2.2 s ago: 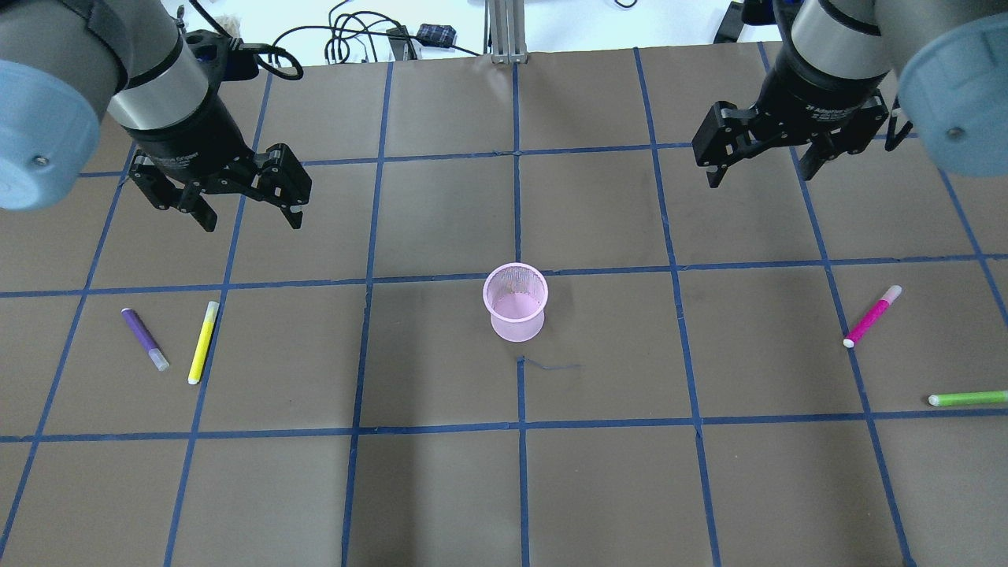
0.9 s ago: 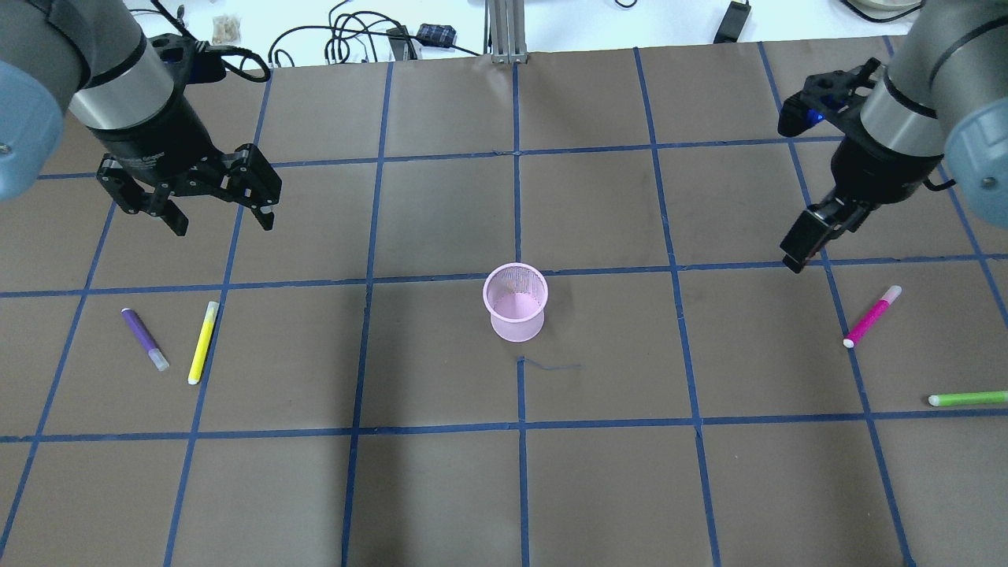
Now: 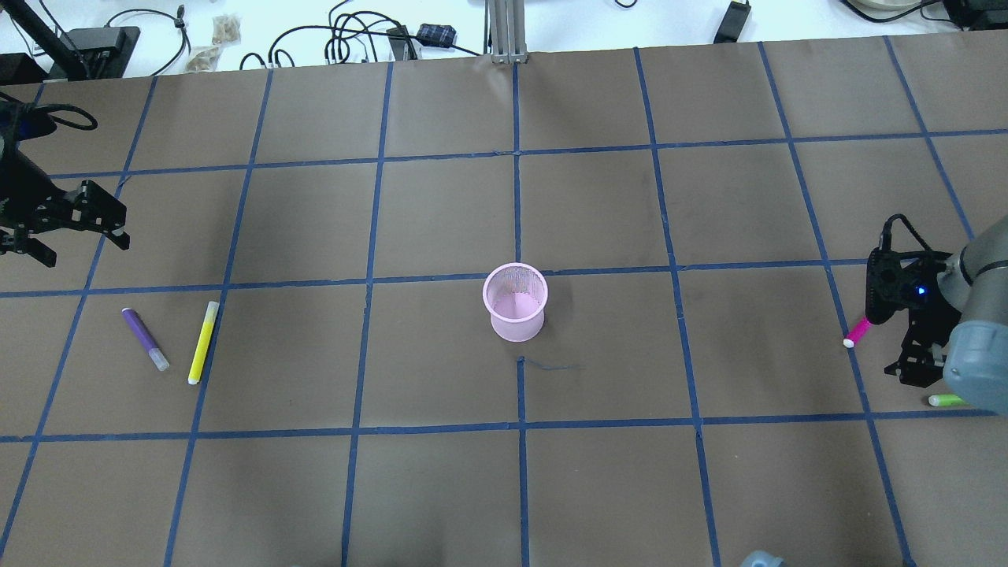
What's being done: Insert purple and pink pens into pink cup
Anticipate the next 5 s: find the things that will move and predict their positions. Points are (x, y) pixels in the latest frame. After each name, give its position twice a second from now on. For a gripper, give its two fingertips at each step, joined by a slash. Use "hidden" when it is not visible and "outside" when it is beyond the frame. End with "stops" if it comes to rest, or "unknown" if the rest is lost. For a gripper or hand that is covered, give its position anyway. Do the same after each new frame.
purple pen: (145, 339) (145, 339) (145, 339) (145, 339) (145, 339) (143, 342) (135, 338) (125, 290) (139, 239) (171, 217) (180, 217)
pink pen: (873, 317) (873, 317) (873, 317) (873, 317) (873, 317) (873, 317) (873, 317) hidden hidden (813, 265) (645, 220)
robot's left gripper: (57, 262)/(125, 246) (60, 290)/(121, 269) (78, 314)/(133, 290) (94, 326)/(144, 302) (107, 330)/(150, 309) (122, 327)/(140, 318) (125, 321)/(135, 316) (108, 261)/(118, 257) (127, 204)/(138, 201) (156, 186)/(168, 182) (164, 188)/(176, 184)
robot's right gripper: (897, 365)/(899, 305) (884, 358)/(872, 306) (878, 360)/(863, 310) (872, 360)/(858, 311) (867, 358)/(854, 312) (864, 357)/(852, 317) (861, 355)/(852, 324) (863, 344)/(860, 333) (860, 325)/(858, 315) (762, 254)/(764, 243) (590, 190)/(597, 181)

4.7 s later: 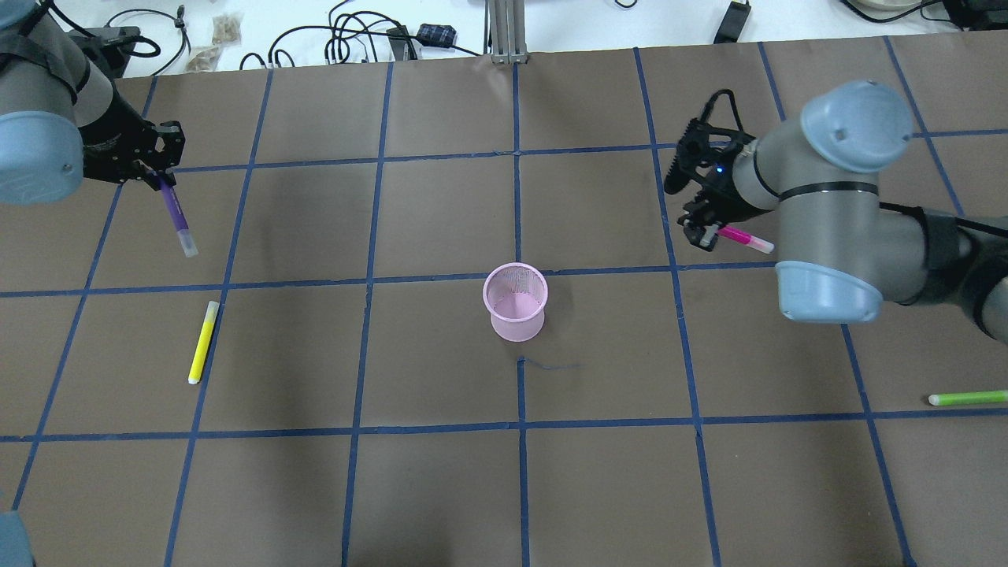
purple pen: (176, 216) (182, 217) (185, 217) (191, 216) (198, 214) (219, 209) (274, 200) (334, 190) (395, 191) (456, 208) hidden
pink pen: (742, 238) (562, 204) (503, 247) (510, 266) (514, 263) (511, 274) (511, 285) (511, 295) stops
robot's left gripper: (161, 185)/(172, 182) (166, 188)/(177, 185) (169, 190)/(180, 186) (175, 188)/(185, 184) (180, 187)/(191, 183) (201, 180)/(211, 176) (234, 158)/(245, 154) (298, 150)/(309, 146) (379, 159)/(390, 154) (440, 172)/(451, 168) (475, 193)/(485, 189)
robot's right gripper: (686, 219)/(690, 208) (521, 157)/(531, 150) (467, 181)/(478, 176) (487, 209)/(498, 204) (494, 198)/(505, 194) (494, 207)/(505, 203) (490, 214)/(509, 208) (482, 177)/(541, 167) (563, 134)/(626, 128) (672, 159)/(745, 152) (706, 168)/(786, 156)

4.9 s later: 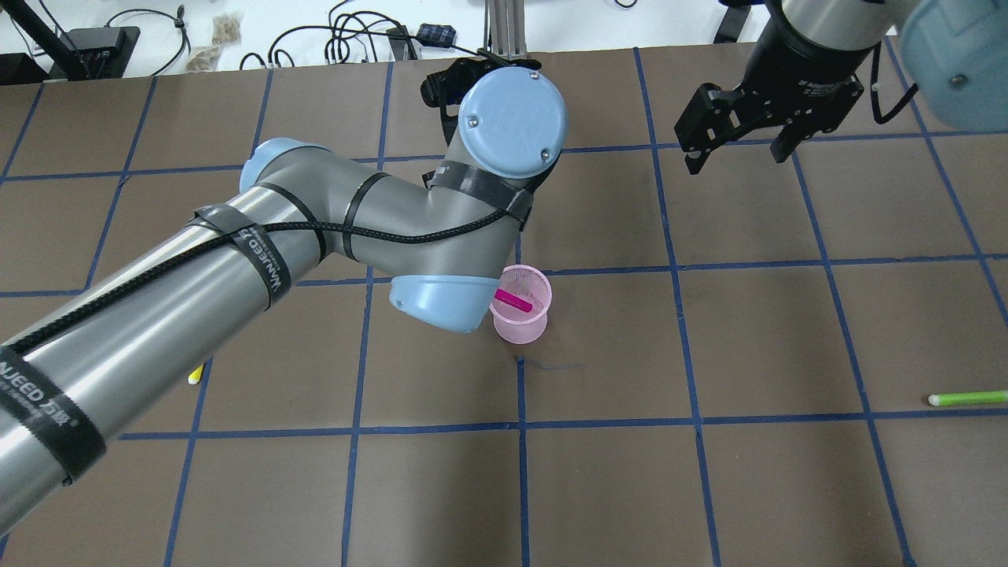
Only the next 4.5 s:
robot's left gripper: (468, 183)/(479, 179) (485, 208)/(495, 205) (493, 224)/(504, 219) (490, 235)/(500, 231) (487, 242)/(513, 230) (479, 229)/(541, 211) (411, 192)/(479, 185) (287, 190)/(356, 175) (199, 211)/(277, 207) (198, 232)/(276, 228)
robot's right gripper: (695, 167)/(774, 156) (748, 167)/(834, 148) (736, 166)/(821, 149) (714, 162)/(796, 153) stops

